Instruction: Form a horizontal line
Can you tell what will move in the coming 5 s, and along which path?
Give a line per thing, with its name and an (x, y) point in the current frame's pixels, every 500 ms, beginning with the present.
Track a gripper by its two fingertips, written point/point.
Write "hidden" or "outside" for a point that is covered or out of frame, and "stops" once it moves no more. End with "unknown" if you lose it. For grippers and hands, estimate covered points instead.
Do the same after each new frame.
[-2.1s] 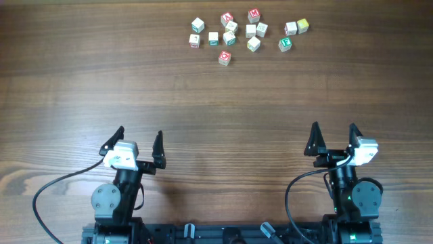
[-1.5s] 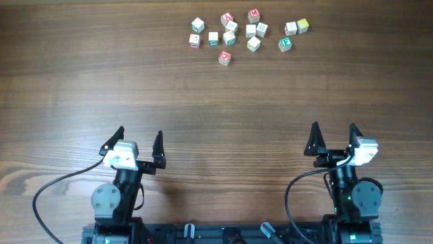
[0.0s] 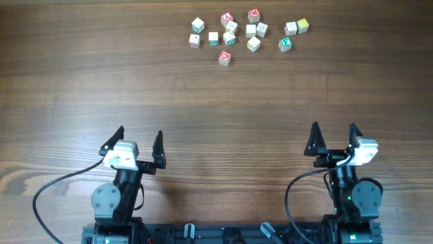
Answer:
robot's left gripper: (124, 127)/(160, 132) (124, 127)/(160, 132) (126, 128)/(162, 133) (126, 134)/(164, 143) (130, 126)/(167, 137) (154, 130)/(184, 139) (155, 121)/(184, 126) (150, 95)/(180, 95) (153, 72)/(185, 72) (154, 70)/(185, 69) (147, 64)/(180, 62)

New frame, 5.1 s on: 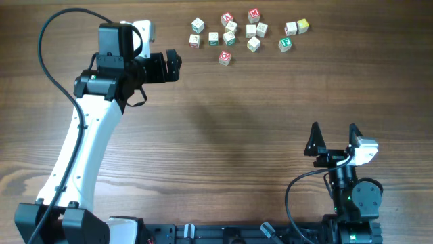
robot's left gripper: (147, 62)/(180, 61) (151, 49)/(183, 48) (191, 22)/(220, 23) (208, 36)/(231, 34) (211, 40)/(230, 38) (213, 37)/(224, 36) (215, 37)/(221, 36) (207, 30)/(213, 29) (212, 81)/(218, 79) (210, 98)/(230, 84) (203, 96)/(230, 79)

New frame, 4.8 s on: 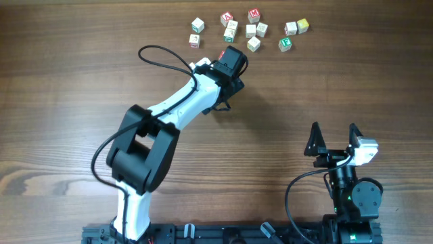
robot's left gripper: (207, 102)/(232, 84) (172, 95)/(205, 78) (118, 113)/(155, 92) (40, 157)/(71, 117) (46, 183)/(71, 142) stops
robot's right gripper: (315, 123)/(350, 124) (315, 123)/(350, 124) (315, 123)/(350, 124) (312, 123)/(341, 125) (314, 122)/(309, 131) (294, 133)/(299, 135) (286, 113)/(300, 124) (281, 79)/(300, 91) (287, 64)/(305, 77) (290, 48)/(308, 61) (276, 21)/(296, 35)

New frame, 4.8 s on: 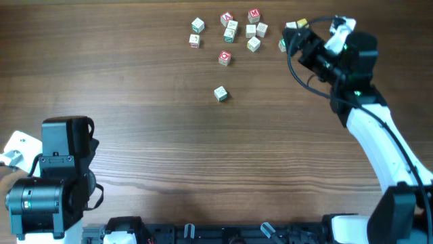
white picture block: (262, 30) (262, 30) (262, 30) hidden hidden hidden hidden hidden (270, 47) (261, 63) (254, 87)
green-topped letter block: (285, 45) (285, 45) (285, 45) hidden hidden (293, 49) (293, 49) (293, 49) hidden hidden (293, 49)
robot's right gripper: (283, 29)/(302, 42) (277, 11)/(297, 26) outside/(290, 14) (244, 16)/(264, 30) (253, 13)/(270, 31) (255, 20)/(268, 34) (259, 27)/(265, 33) (264, 24)/(271, 27) (269, 28)/(276, 32) (260, 58)/(268, 62) (250, 83)/(257, 87)

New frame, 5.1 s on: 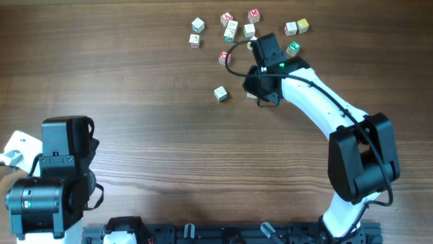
white picture block: (252, 92) (250, 94) (246, 91) (240, 94) stops
robot's right gripper: (251, 87)/(258, 91) (247, 88)/(255, 92) (243, 85)/(252, 88) (238, 89)/(248, 92) (232, 89)/(250, 95) (239, 45)/(265, 54) (230, 14)/(260, 20) (216, 13)/(240, 20) (224, 20)/(242, 31) (223, 18)/(240, 27) (228, 23)/(241, 28)

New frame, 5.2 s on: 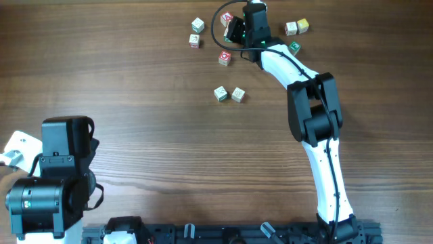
white block with yellow side: (232, 27) (233, 27) (238, 30) (242, 34) (242, 35) hidden hidden hidden (265, 42) (266, 49) (267, 57)
robot's left gripper: (47, 183)/(72, 141) (47, 183)/(72, 141) (47, 183)/(72, 141) (47, 183)/(72, 141) (47, 183)/(72, 141) (47, 183)/(72, 141) (47, 183)/(72, 141) (47, 183)/(72, 141) (47, 183)/(72, 142) (60, 154)/(80, 114) (126, 113)/(144, 84)
robot's right gripper: (231, 24)/(243, 29) (234, 25)/(243, 28) (245, 31)/(254, 34) (234, 25)/(249, 28) (232, 23)/(247, 24) (237, 28)/(245, 30) (240, 30)/(247, 31) (254, 12)/(262, 13) (262, 33)/(271, 34) (258, 44)/(267, 45) (264, 49)/(273, 50)

